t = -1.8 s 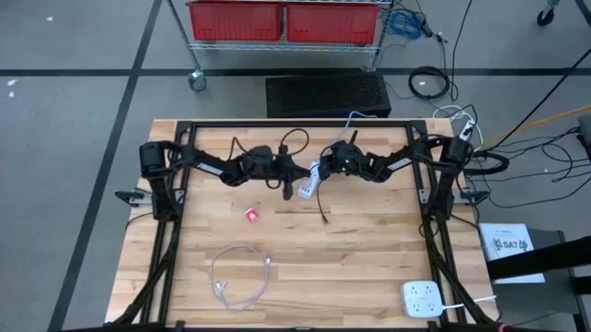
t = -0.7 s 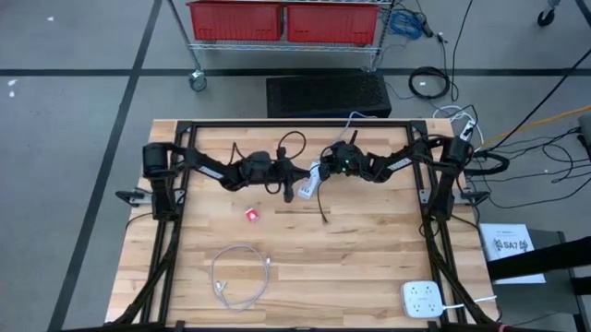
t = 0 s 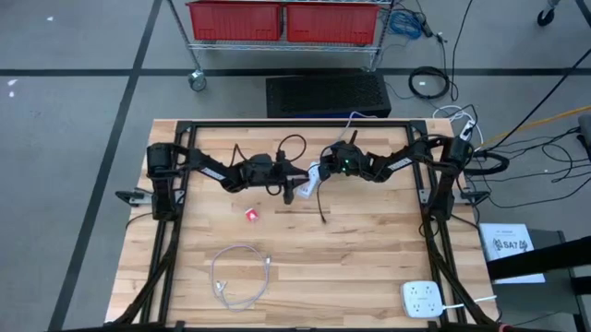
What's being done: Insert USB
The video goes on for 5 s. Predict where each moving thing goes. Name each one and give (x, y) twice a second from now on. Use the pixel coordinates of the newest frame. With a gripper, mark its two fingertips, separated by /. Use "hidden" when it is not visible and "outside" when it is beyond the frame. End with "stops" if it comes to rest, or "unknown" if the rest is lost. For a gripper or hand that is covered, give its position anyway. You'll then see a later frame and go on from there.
narrow white power strip: (309, 180) (306, 178) (307, 180) (310, 180) (319, 182) (329, 182) (331, 183) (330, 183) (323, 178) (318, 174) (318, 174)
short black USB cable: (319, 188) (319, 187) (320, 186) (336, 183) (354, 176) (353, 175) (353, 174) (351, 178) (343, 182) (342, 172) (345, 171)
robot's left gripper: (306, 175)/(308, 182) (302, 165)/(304, 173) (284, 153)/(287, 161) (273, 154)/(276, 163) (271, 157)/(274, 165) (271, 157)/(274, 165) (270, 157)/(273, 165) (269, 154)/(272, 162) stops
robot's right gripper: (320, 160)/(320, 160) (320, 160)/(320, 160) (319, 158)/(319, 158) (325, 159)/(326, 157) (345, 146)/(348, 143) (359, 142)/(368, 136) (374, 125)/(385, 121) (363, 149)/(363, 148) (333, 180)/(333, 180) (339, 168)/(339, 168) (311, 190)/(311, 190)

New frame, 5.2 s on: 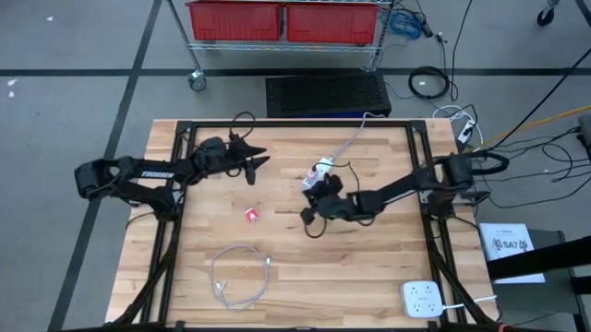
narrow white power strip: (318, 173) (332, 163) (341, 158) (344, 158) (359, 157) stops
short black USB cable: (346, 171) (357, 159) (363, 153) (366, 153) (379, 152) (379, 153) (380, 153) (380, 153) (381, 155) stops
robot's right gripper: (303, 191)/(303, 191) (324, 180)/(324, 180) (353, 171)/(353, 171) (329, 167)/(329, 167) (346, 167)/(346, 167) (349, 172)/(349, 172) (370, 192)/(370, 192) (364, 190)/(364, 190) (367, 196)/(375, 193) (396, 194)/(397, 193) (391, 202)/(403, 197)

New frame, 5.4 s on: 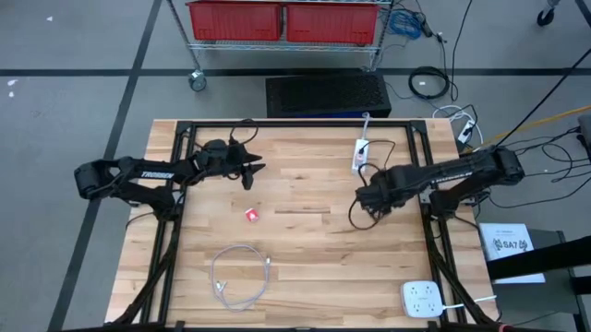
square white power strip: (422, 299) (422, 299) (418, 298) (407, 296) (374, 281) (342, 252) (335, 241) (332, 237) stops
robot's left gripper: (262, 158)/(265, 165) (270, 172)/(270, 180) (271, 179)/(271, 187) (272, 188)/(272, 196) (273, 191)/(272, 200) (274, 196)/(273, 205) (256, 214)/(252, 223) (250, 217)/(245, 225) (250, 213)/(244, 221) (255, 212)/(247, 221) (254, 217)/(248, 223)
robot's right gripper: (388, 205)/(398, 198) (411, 270)/(412, 269) (423, 298)/(423, 298) (402, 288)/(402, 288) (369, 272)/(369, 272) (342, 240)/(342, 240) (334, 228)/(334, 228) stops

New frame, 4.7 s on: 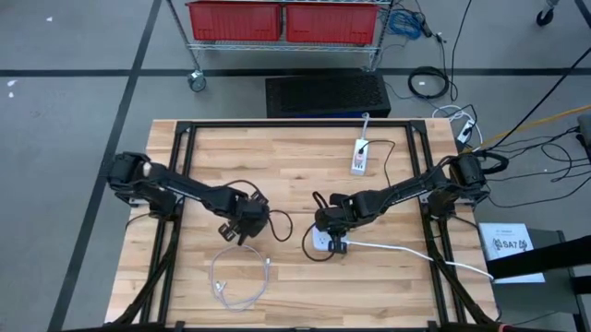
red and white USB charger: hidden hidden (284, 243) hidden hidden hidden hidden hidden (310, 214) (306, 210) (307, 210)
robot's left gripper: (255, 214)/(247, 223) (257, 218)/(251, 224) (283, 238)/(276, 246) (301, 243)/(293, 249) (319, 229)/(315, 237) (321, 224)/(318, 233) (319, 221)/(317, 230) (320, 220)/(318, 229) (319, 211)/(316, 220) (312, 209)/(309, 219) (312, 208)/(309, 218)
robot's right gripper: (330, 230)/(330, 230) (330, 231)/(330, 231) (322, 232)/(322, 232) (322, 230)/(322, 230) (320, 231)/(320, 231) (321, 228)/(321, 228) (332, 225)/(334, 220) (331, 234)/(331, 233) (321, 231)/(325, 224) (308, 220)/(314, 208) (304, 213)/(308, 206)

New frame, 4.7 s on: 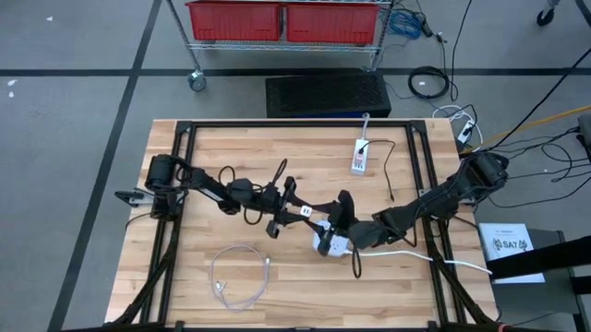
square white power strip: (331, 238) (332, 239) (334, 239) (335, 239) (335, 239) (336, 239) (336, 240) (337, 240) (339, 241) (341, 243) (347, 248)
red and white USB charger: (307, 211) (307, 209) (309, 214) (312, 219) (317, 223) (325, 235) (329, 239) stops
robot's left gripper: (312, 209)/(309, 219) (312, 208)/(309, 217) (313, 207)/(310, 216) (304, 217)/(303, 217) (314, 218)/(309, 227) (314, 212)/(309, 222) (310, 222)/(307, 227) (325, 227)/(318, 237) (328, 232)/(319, 241) (331, 231)/(322, 240) (330, 236)/(322, 245)
robot's right gripper: (304, 217)/(310, 205) (305, 213)/(308, 207) (307, 216)/(310, 209) (315, 231)/(316, 224) (317, 227)/(318, 219) (329, 240)/(331, 233) (331, 241)/(330, 235) stops

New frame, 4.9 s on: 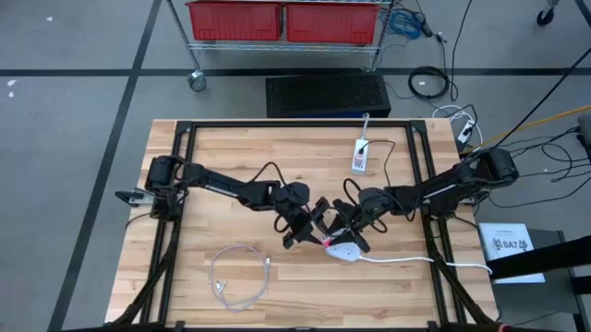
square white power strip: (344, 247) (363, 251) (379, 254) (383, 255) (387, 256) (398, 256) (408, 256) stops
red and white USB charger: (327, 241) (328, 241) (328, 241) (336, 231) (370, 195) hidden hidden hidden hidden (368, 158) (368, 161)
robot's left gripper: (330, 235)/(321, 244) (329, 238)/(323, 244) (329, 237)/(323, 244) (328, 230)/(322, 237) (322, 226)/(322, 226) (319, 219)/(319, 219) (319, 198)/(319, 198) (306, 188)/(306, 188) stops
robot's right gripper: (329, 242)/(326, 237) (328, 241)/(326, 235) (324, 236)/(321, 225) (337, 236)/(334, 226) (372, 242)/(372, 241) (388, 236)/(388, 236) (378, 185)/(378, 185) (377, 159)/(382, 155) (378, 159)/(387, 154) (372, 163)/(381, 157) (364, 165)/(374, 160)

